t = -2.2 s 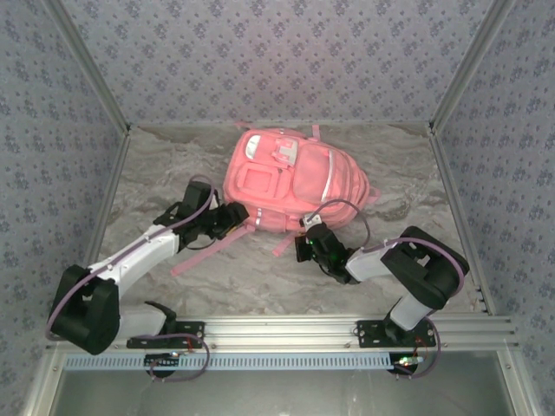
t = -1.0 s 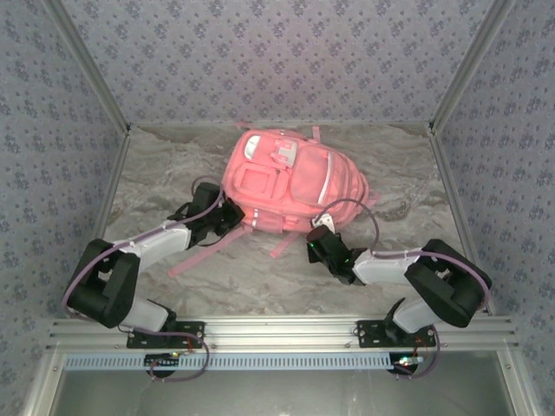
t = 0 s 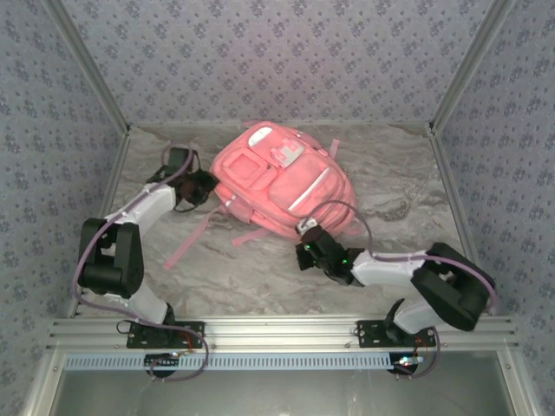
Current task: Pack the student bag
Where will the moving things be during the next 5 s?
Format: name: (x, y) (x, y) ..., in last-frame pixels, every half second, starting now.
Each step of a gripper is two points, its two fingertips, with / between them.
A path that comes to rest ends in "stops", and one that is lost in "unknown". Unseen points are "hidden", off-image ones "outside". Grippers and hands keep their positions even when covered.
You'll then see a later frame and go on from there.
pink backpack: (283, 180) (278, 180) (273, 179) (273, 179) (273, 179) (272, 179) (271, 179) (274, 179) (284, 177) stops
robot's left gripper: (212, 190)/(216, 185) (220, 217)/(228, 206) (231, 228)/(238, 219) (239, 221)/(242, 217) (240, 218)/(240, 218) (236, 217)/(236, 217) (230, 217)/(232, 214) (240, 221)/(243, 218) (265, 222)/(267, 220) stops
robot's right gripper: (300, 245)/(300, 245) (262, 244)/(262, 244) (260, 244)/(260, 244) (260, 245)/(260, 245) (267, 245)/(267, 245) (285, 251)/(285, 251) (282, 254)/(283, 253) (276, 260)/(282, 255) (281, 257)/(289, 250) (290, 255)/(301, 247) (291, 243)/(304, 236)

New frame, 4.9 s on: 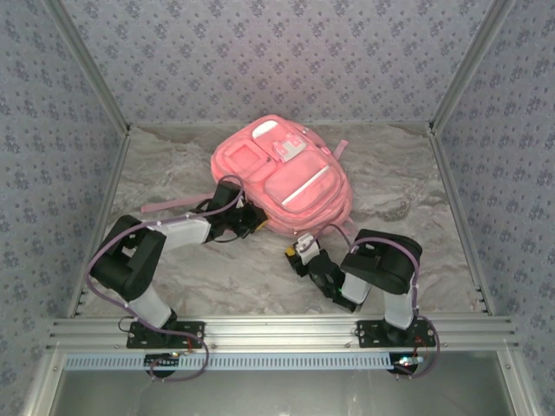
pink backpack: (284, 177) (284, 177) (284, 177) (284, 176) (282, 181) (279, 183) (278, 183) (277, 183) (274, 183) (271, 184) (269, 184)
robot's left gripper: (265, 221)/(267, 219) (265, 221)/(267, 219) (264, 220)/(265, 218) (260, 217)/(261, 216) (245, 221)/(252, 213) (251, 231)/(258, 221) (256, 222)/(256, 222) (251, 221)/(251, 221) (241, 220)/(241, 220) stops
robot's right gripper: (290, 246)/(303, 238) (293, 235)/(300, 231) (298, 233)/(298, 233) (305, 236)/(305, 236) (290, 243)/(290, 243) (272, 245)/(272, 245) (274, 246)/(274, 246) (282, 243)/(282, 243) (276, 241)/(276, 241) (276, 241)/(276, 241) (283, 242)/(283, 242)

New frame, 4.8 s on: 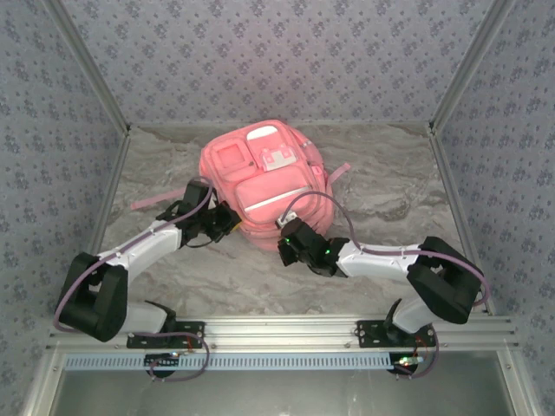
pink backpack: (269, 184) (267, 184) (265, 185) (264, 185) (263, 185) (260, 184) (255, 184) (251, 184) stops
robot's left gripper: (239, 221)/(239, 221) (226, 229)/(234, 218) (227, 248)/(236, 235) (237, 238)/(239, 236) (234, 234)/(234, 234) (232, 232)/(232, 232) (220, 228)/(220, 228) (207, 231)/(214, 220) (223, 240)/(232, 227) (226, 234)/(227, 233) (222, 230)/(222, 230)
robot's right gripper: (284, 241)/(284, 241) (276, 250)/(276, 250) (261, 249)/(261, 249) (260, 249)/(260, 249) (268, 249)/(268, 249) (276, 245)/(276, 245) (283, 240)/(283, 240) (269, 247)/(269, 247) (256, 246)/(256, 246) (258, 245)/(258, 245) (265, 239)/(265, 239)

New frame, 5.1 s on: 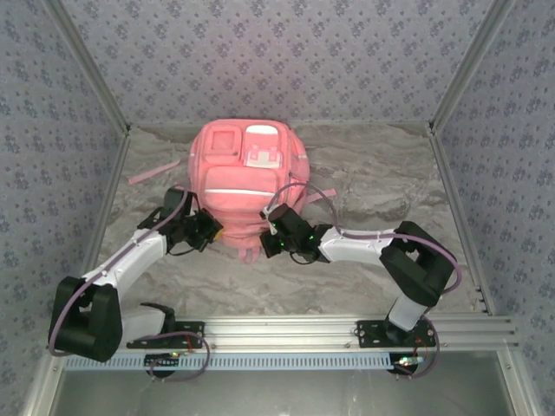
robot's left gripper: (220, 230)/(220, 230) (210, 231)/(210, 231) (197, 237)/(205, 225) (219, 241)/(228, 228) (230, 239)/(230, 239) (211, 229)/(211, 229) (227, 241)/(236, 229) (235, 243)/(241, 233) (234, 234)/(234, 234) (221, 235)/(221, 235) (216, 237)/(216, 237)
robot's right gripper: (266, 238)/(266, 238) (279, 236)/(279, 236) (266, 244)/(267, 244) (256, 248)/(256, 248) (257, 247)/(257, 247) (267, 242)/(267, 242) (268, 240)/(268, 240) (266, 240)/(266, 240) (266, 243)/(266, 243) (268, 238)/(268, 238) (279, 228)/(279, 228)

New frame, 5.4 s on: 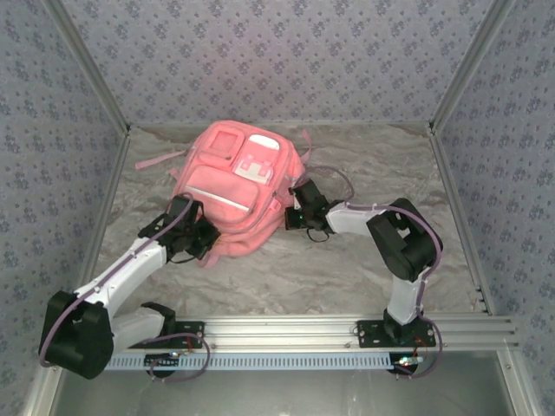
pink backpack: (237, 187) (262, 188) (272, 186) (282, 192) (291, 198) stops
robot's left gripper: (217, 237)/(217, 237) (259, 236)/(259, 236) (288, 233)/(288, 233) (303, 246)/(305, 245) (298, 235)/(324, 224) (188, 166)/(219, 164) (149, 190)/(180, 186) (151, 207)/(180, 201) (159, 199)/(187, 196) (163, 200)/(191, 200) (161, 197)/(189, 196)
robot's right gripper: (289, 218)/(289, 218) (316, 209)/(323, 211) (352, 203)/(370, 211) (369, 198)/(388, 207) (349, 181)/(383, 188) (342, 176)/(378, 173) (363, 189)/(398, 187) (388, 203)/(420, 210) (369, 192)/(398, 193) (357, 212)/(386, 207) (369, 193)/(399, 194)

